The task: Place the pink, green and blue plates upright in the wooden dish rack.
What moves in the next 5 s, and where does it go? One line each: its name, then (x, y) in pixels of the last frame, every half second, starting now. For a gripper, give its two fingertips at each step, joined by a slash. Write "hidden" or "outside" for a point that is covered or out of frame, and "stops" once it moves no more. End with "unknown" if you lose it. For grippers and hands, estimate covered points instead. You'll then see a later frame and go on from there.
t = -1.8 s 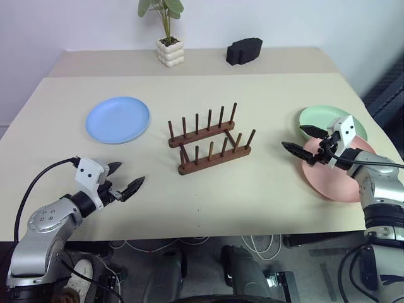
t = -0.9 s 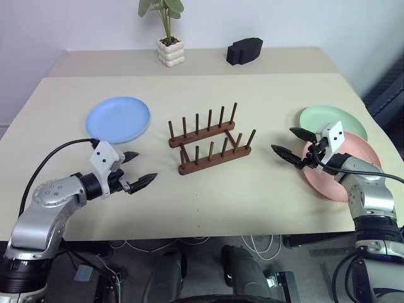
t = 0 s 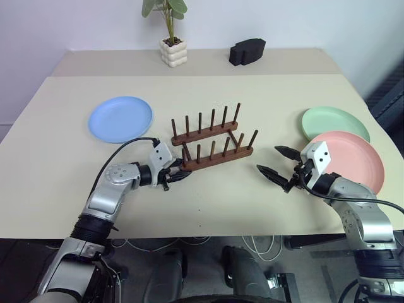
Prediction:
wooden dish rack: (214, 141) (217, 138) (231, 140) (230, 140) (230, 140) (227, 138) (225, 132) (224, 129) stops
left gripper: (186, 160)/(193, 171) (189, 159)/(194, 169) (198, 154)/(203, 165) (195, 148)/(199, 169) (188, 167)/(190, 173) (197, 165)/(198, 167) (194, 155)/(196, 157) (192, 151)/(193, 153) (207, 163)/(208, 165) (223, 173)/(223, 176) (230, 178)/(232, 181)
right gripper: (256, 165)/(274, 147) (256, 167)/(274, 148) (259, 166)/(280, 147) (259, 164)/(280, 146) (261, 171)/(267, 165) (255, 162)/(257, 159) (251, 154)/(253, 152) (249, 153)/(252, 151) (271, 156)/(287, 142) (292, 158)/(309, 143) (303, 160)/(306, 155)

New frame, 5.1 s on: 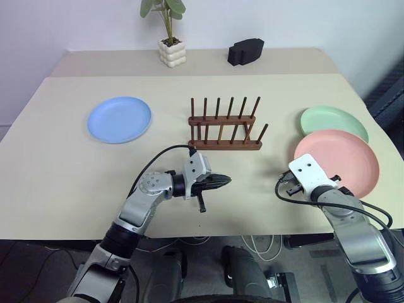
pink plate: (336, 165) (333, 148) (317, 55) (278, 42) (261, 63) (262, 77) (266, 84) (262, 100) (261, 104) stops
green plate: (333, 130) (333, 130) (333, 130) (333, 130) (333, 130) (333, 130) (333, 130) (333, 130) (333, 130) (333, 130) (336, 81)
left gripper: (230, 178)/(231, 181) (229, 177)/(230, 179) (226, 172)/(227, 175) (220, 168)/(221, 170) (220, 166)/(221, 169) (221, 157)/(222, 160) (222, 155)/(222, 158) (221, 155)/(221, 157) (219, 157)/(220, 159) (222, 159)/(223, 162) (218, 155)/(219, 158)
right gripper: (299, 162)/(302, 157) (294, 156)/(297, 151) (281, 89)/(286, 86) (267, 55)/(280, 53) (262, 67)/(273, 66) (267, 73)/(276, 74) (273, 77)/(281, 77) (275, 77)/(282, 78) (324, 54)/(329, 55) (306, 143)/(315, 136) (309, 90)/(320, 84)

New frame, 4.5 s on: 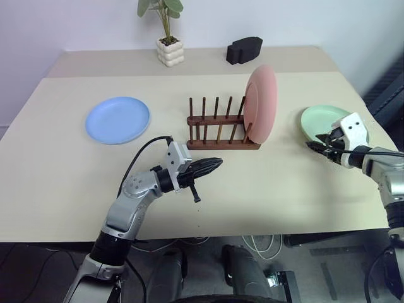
green plate: (333, 130) (336, 81) (339, 33) (285, 8) (228, 51) (230, 74) (230, 80) (231, 86) (230, 98) (230, 100) (230, 102)
left gripper: (222, 159)/(223, 162) (218, 155)/(219, 158) (213, 152)/(215, 154) (210, 150)/(210, 153) (184, 139)/(186, 141) (184, 140)/(185, 142) (184, 139)/(186, 142) (185, 139)/(186, 142) (176, 136)/(180, 138) (129, 121)/(147, 122) (82, 106)/(113, 106)
right gripper: (306, 143)/(315, 136) (309, 90)/(320, 84) (313, 37)/(326, 32) (283, 0)/(296, 0) (230, 40)/(243, 43) (232, 59)/(242, 61) (232, 64)/(242, 65) (233, 68)/(242, 70) (229, 71)/(241, 72) (214, 81)/(228, 73) (200, 92)/(214, 74)

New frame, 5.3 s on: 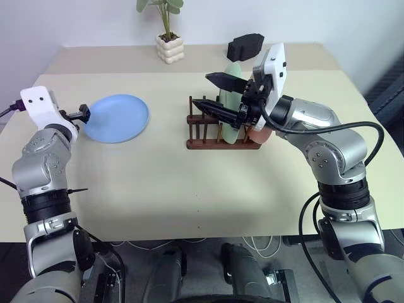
blue plate: (118, 120) (116, 119) (117, 118) (141, 73) (163, 67) (166, 68) (166, 68) (164, 43) (168, 34) (182, 50) (194, 66)
left gripper: (49, 107)/(85, 105) (68, 118)/(85, 119) (82, 121)/(88, 123) (99, 64)/(103, 64) (120, 47)/(124, 48) (122, 42)/(128, 43) (120, 37)/(128, 38) (57, 40)/(97, 36) (53, 78)/(89, 81) (123, 118)/(150, 134) (139, 128)/(163, 145)
right gripper: (191, 100)/(205, 76) (187, 112)/(199, 84) (185, 121)/(196, 91) (177, 130)/(182, 100) (172, 129)/(173, 99) (171, 121)/(172, 103) (171, 112)/(171, 108) (166, 90)/(169, 84) (166, 68)/(176, 62) (178, 63)/(193, 60) (189, 70)/(203, 68)

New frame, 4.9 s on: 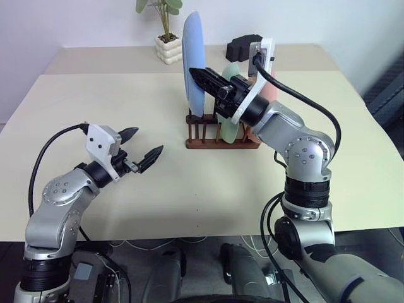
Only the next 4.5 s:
blue plate: (194, 64) (195, 73) (196, 83) (196, 93) (196, 93) (196, 95) (198, 99) (199, 104) stops
left gripper: (139, 128)/(163, 146) (139, 126)/(163, 144) (138, 125)/(163, 142) (138, 124)/(163, 141) (138, 124)/(163, 141) (138, 125)/(163, 142) (137, 125)/(162, 141) (131, 123)/(156, 138) (113, 125)/(140, 137) (113, 140)/(138, 150)
right gripper: (189, 68)/(203, 67) (189, 75)/(203, 74) (190, 82)/(203, 81) (184, 78)/(202, 75) (179, 70)/(200, 64) (180, 77)/(201, 69) (190, 75)/(212, 63) (226, 71)/(249, 54) (308, 99)/(332, 86) (300, 136)/(320, 128)

